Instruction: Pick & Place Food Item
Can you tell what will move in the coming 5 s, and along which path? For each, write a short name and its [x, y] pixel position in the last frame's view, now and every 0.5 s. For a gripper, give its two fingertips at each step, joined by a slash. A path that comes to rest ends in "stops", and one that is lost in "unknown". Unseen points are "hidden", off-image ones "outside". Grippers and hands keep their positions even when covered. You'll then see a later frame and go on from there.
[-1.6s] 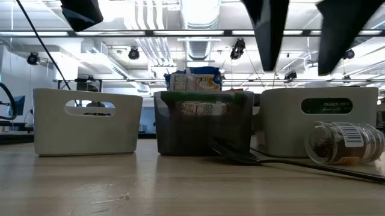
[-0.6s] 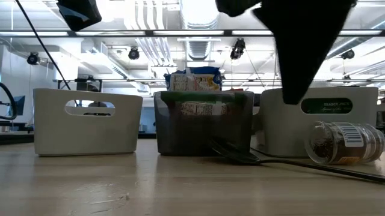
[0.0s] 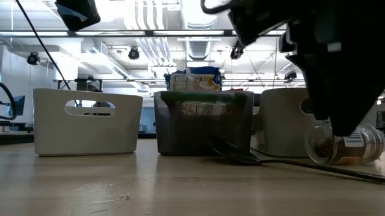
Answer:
clear spice jar: [345, 143] [344, 144] [344, 144] [323, 96] hidden hidden hidden hidden hidden hidden hidden
robot's left gripper: [91, 18]/outside [91, 18]/outside [91, 18]/outside [91, 18]/outside outside outside outside outside outside outside outside
robot's right gripper: [340, 135]/[322, 119] [355, 168]/[330, 145] [356, 183]/[332, 161] [329, 159]/[319, 146] [230, 1]/[249, 21] outside outside outside outside outside outside

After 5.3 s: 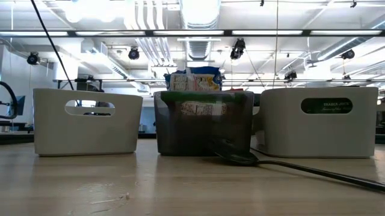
robot's right gripper: outside outside outside outside outside outside outside outside outside [245, 8]/[253, 19] [303, 30]/[303, 39]

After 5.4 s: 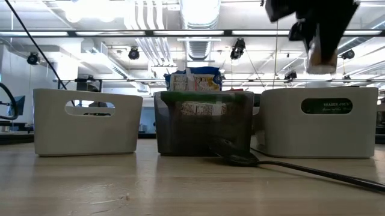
clear spice jar: [321, 53] [319, 64] [317, 75] [315, 86] [315, 94] [315, 99] [315, 101] [316, 102] hidden hidden hidden
robot's right gripper: [324, 61]/[316, 67] [314, 83]/[305, 83] [316, 85]/[305, 85] [318, 95]/[307, 93] [318, 98]/[306, 97] [321, 109]/[307, 108] [320, 110]/[307, 109] [330, 116]/[314, 116] [333, 123]/[317, 122] [343, 121]/[319, 122] [337, 111]/[309, 115]

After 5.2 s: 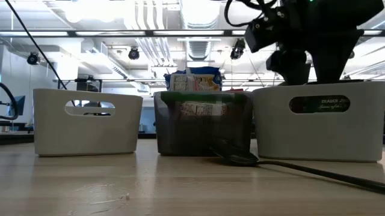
robot's right gripper: [326, 98]/[300, 105] [335, 88]/[307, 96] [323, 48]/[301, 68] [278, 59]/[264, 66] [273, 67]/[262, 71] [275, 74]/[263, 76] [273, 77]/[261, 80] [276, 81]/[256, 85] [274, 89]/[259, 91] [283, 99]/[267, 100] [275, 103]/[262, 103]

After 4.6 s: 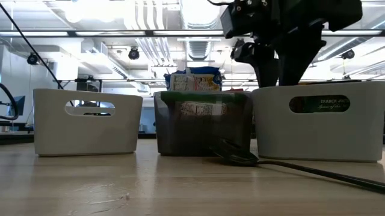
robot's right gripper: [282, 100]/[266, 101] [274, 103]/[261, 103] [280, 109]/[266, 109] [281, 111]/[267, 110] [271, 111]/[270, 110] [264, 102]/[264, 102] [263, 85]/[263, 85] [267, 80]/[267, 80] [263, 70]/[263, 70] [272, 75]/[272, 75] [269, 40]/[271, 42]

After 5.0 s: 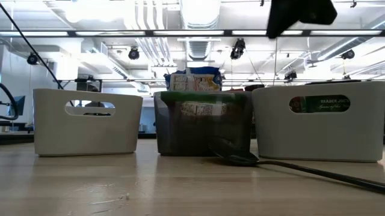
white plastic bin: [319, 122] [319, 122] [319, 122] [319, 122] [318, 122] [314, 122] stops
black serving spoon: [292, 166] [292, 166] [292, 166] [292, 166] [292, 166] [292, 166] [292, 166] [289, 166] [282, 167] [271, 146] hidden
robot's right gripper: [269, 40]/[271, 42] outside/[266, 14] [253, 0]/[273, 22] [270, 81]/[293, 89] [327, 155]/[338, 144] [337, 139]/[339, 125] [305, 129]/[318, 124] [279, 154]/[299, 151] [276, 186]/[284, 182] [279, 159]/[279, 159] outside

